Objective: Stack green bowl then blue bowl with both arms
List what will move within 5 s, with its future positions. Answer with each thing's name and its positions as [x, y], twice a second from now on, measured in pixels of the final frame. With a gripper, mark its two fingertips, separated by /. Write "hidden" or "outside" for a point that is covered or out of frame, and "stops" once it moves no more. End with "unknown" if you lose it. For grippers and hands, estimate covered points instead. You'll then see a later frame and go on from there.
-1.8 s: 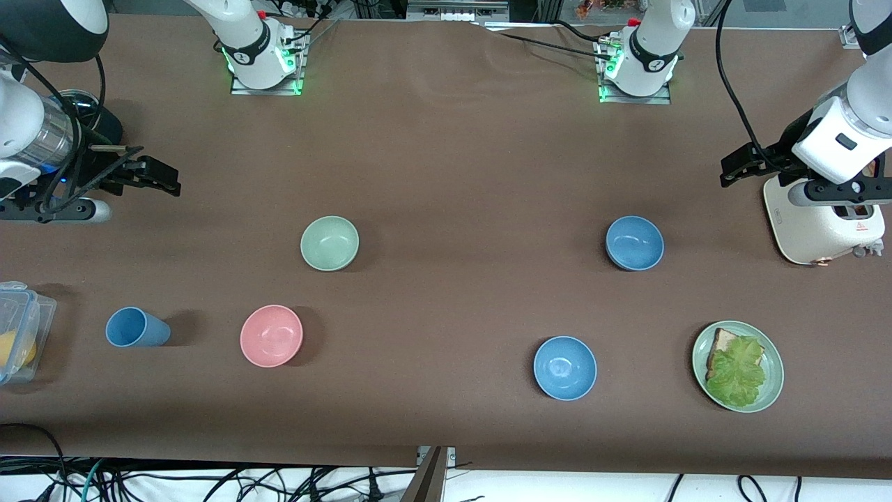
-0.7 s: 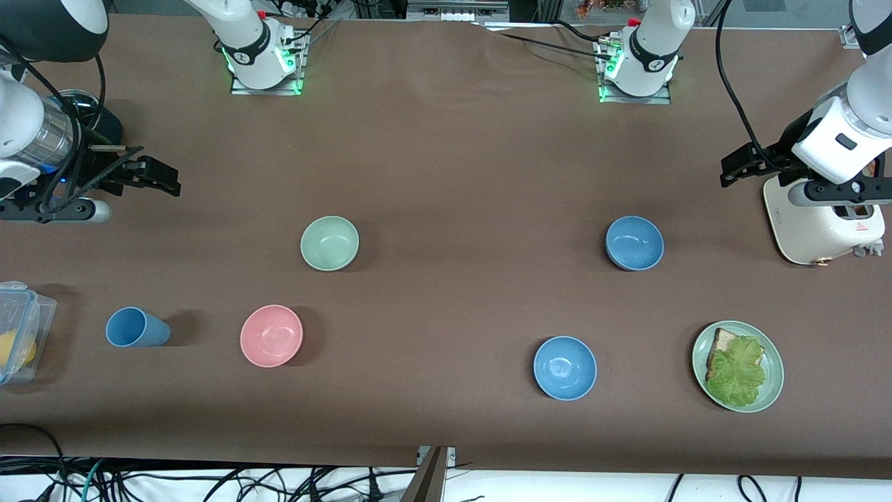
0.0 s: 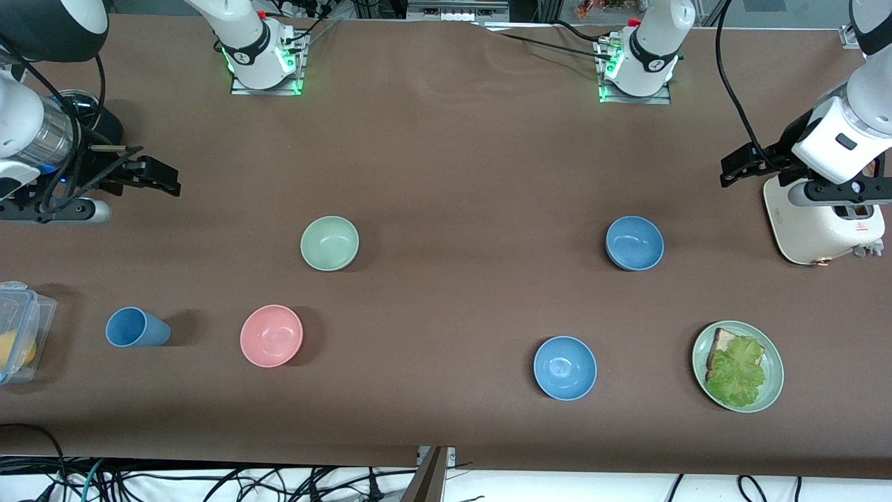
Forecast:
robot's right gripper: [125, 191]/[176, 191] [125, 191]/[176, 191] [125, 191]/[176, 191] [125, 191]/[177, 191] [126, 191]/[178, 191] [126, 191]/[178, 190] [126, 191]/[178, 191] [125, 195]/[177, 195] [134, 197]/[184, 196] [173, 215]/[220, 213] [224, 237]/[268, 233]

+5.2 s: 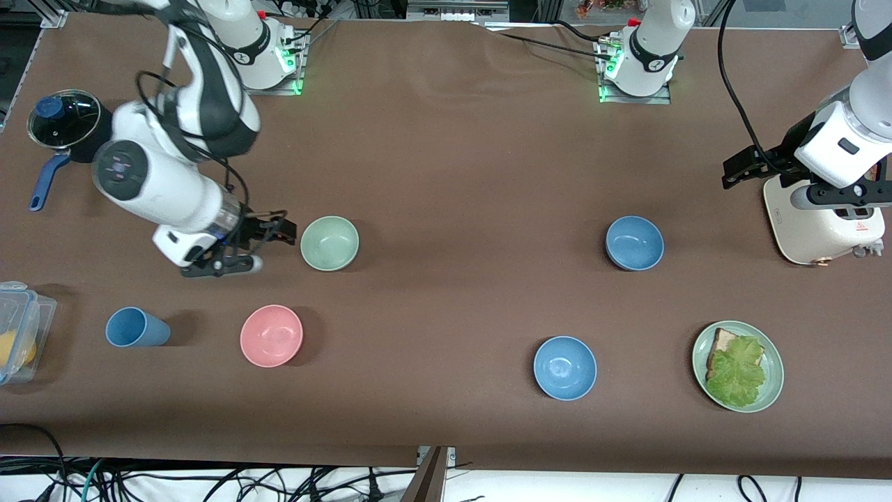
green bowl: [329, 243] [329, 243] [329, 243] [329, 243] [342, 245] [391, 240] [460, 236] [470, 239] stops
robot's left gripper: [726, 183]/[779, 181] [726, 182]/[778, 180] [726, 181]/[779, 180] [726, 181]/[779, 180] [725, 181]/[778, 180] [725, 181]/[778, 179] [725, 181]/[778, 180] [723, 190]/[775, 189] [720, 195]/[771, 193] [712, 219]/[757, 224] [656, 247]/[693, 253]
robot's right gripper: [251, 245]/[292, 241] [281, 250]/[318, 246] [288, 247]/[319, 244] [299, 248]/[316, 247] [310, 247]/[312, 247] [362, 242]/[364, 242] [439, 234]/[441, 234] [443, 238]/[444, 238] [437, 244]/[456, 244] [327, 265]/[369, 271] [211, 220]/[260, 225]

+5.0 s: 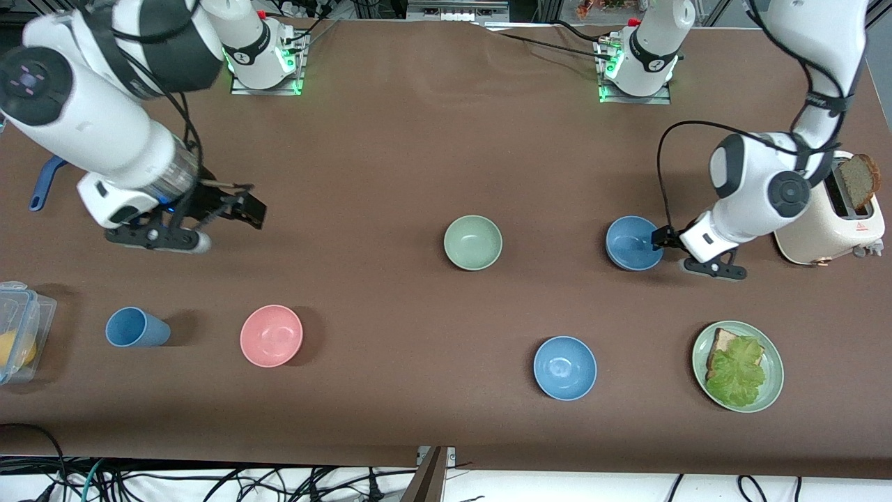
blue bowl: [634, 243] [634, 243] [635, 245] [622, 247] [565, 242] [489, 234] [473, 238] stops
robot's left gripper: [655, 247]/[692, 253] [639, 248]/[671, 255] [652, 254]/[660, 256] [656, 255]/[658, 256] [589, 251]/[592, 252] [506, 238]/[509, 239] [497, 242]/[499, 243] [487, 243]/[511, 246] [535, 245]/[577, 247] [638, 227]/[687, 230] [694, 200]/[748, 200]
robot's right gripper: [208, 218]/[258, 223] [144, 194]/[191, 198] [137, 184]/[185, 186] [129, 185]/[178, 188] [120, 185]/[170, 188] stops

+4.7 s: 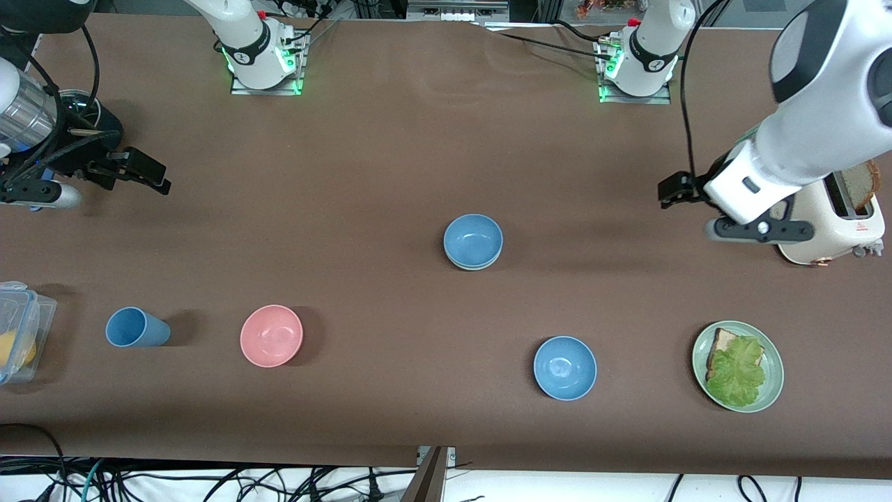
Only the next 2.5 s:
robot's left gripper: [664, 203]/[716, 206] [702, 202]/[756, 200] [711, 191]/[764, 188] stops

